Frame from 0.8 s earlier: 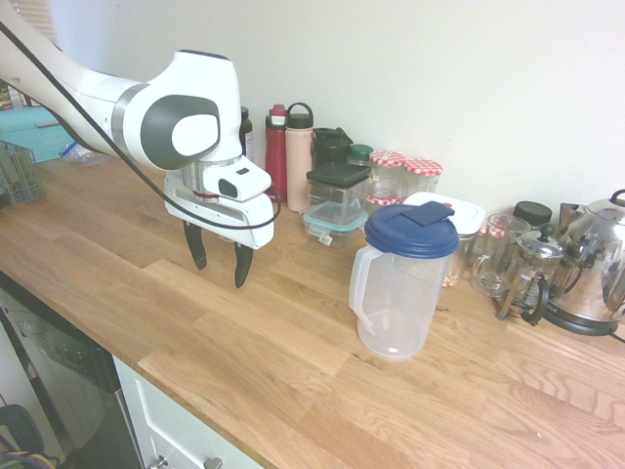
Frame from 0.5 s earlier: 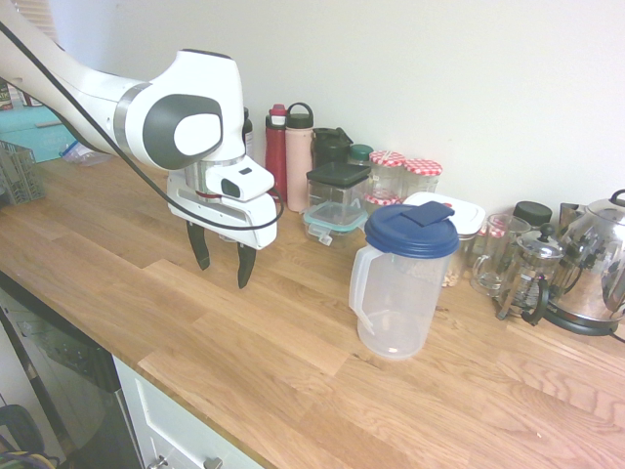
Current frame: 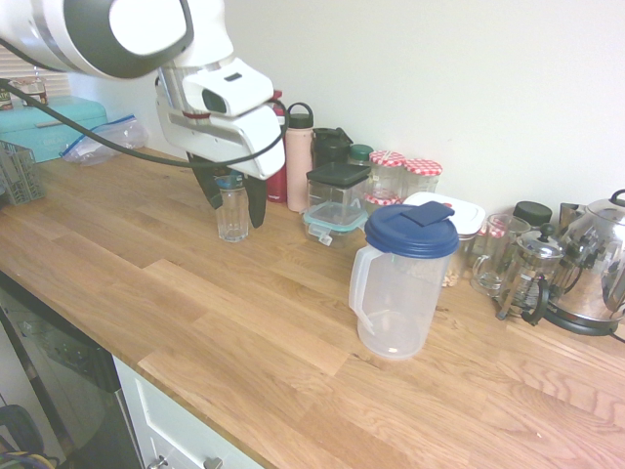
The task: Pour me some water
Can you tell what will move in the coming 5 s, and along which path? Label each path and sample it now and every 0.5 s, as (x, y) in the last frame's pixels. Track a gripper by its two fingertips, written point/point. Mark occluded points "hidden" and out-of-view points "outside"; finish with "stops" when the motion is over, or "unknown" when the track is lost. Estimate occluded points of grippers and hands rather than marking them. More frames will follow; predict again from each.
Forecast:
clear plastic pitcher with blue lid: (403, 279) (403, 279) (403, 279) (403, 279) (403, 279) (403, 279) (401, 276) (380, 244) (289, 171) (240, 165) (235, 180)
gripper: (302, 219)/(267, 202) (345, 233)/(304, 208) (380, 279)/(338, 248) (422, 278)/(377, 251) (435, 279)/(393, 255) (425, 273)/(403, 260) (416, 269)/(411, 265) (399, 227)/(392, 224) (327, 149)/(320, 149) (295, 129)/(288, 131) (288, 146)/(281, 148)

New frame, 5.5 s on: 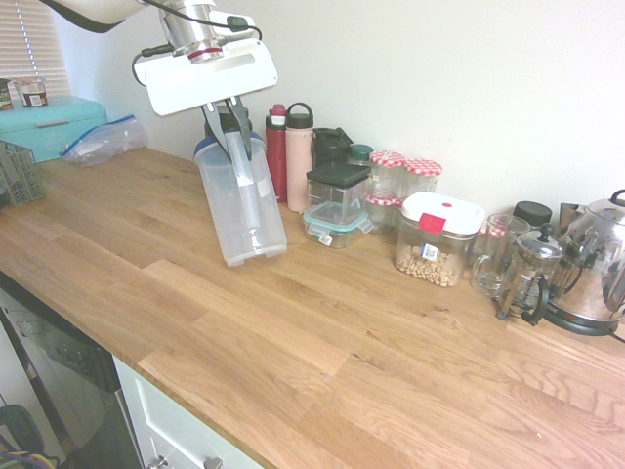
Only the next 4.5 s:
clear plastic pitcher with blue lid: (239, 197) (245, 199) (251, 200) (256, 200) (260, 199) (302, 217) (355, 246) (363, 262) (368, 273) (369, 273)
gripper: (291, 153)/(286, 155) (293, 152)/(288, 154) (297, 151)/(292, 153) (293, 125)/(287, 127) (293, 155)/(286, 155) (337, 201)/(330, 200) (386, 251)/(379, 249) (390, 261)/(384, 260) (391, 268)/(385, 266) (387, 275)/(381, 273)

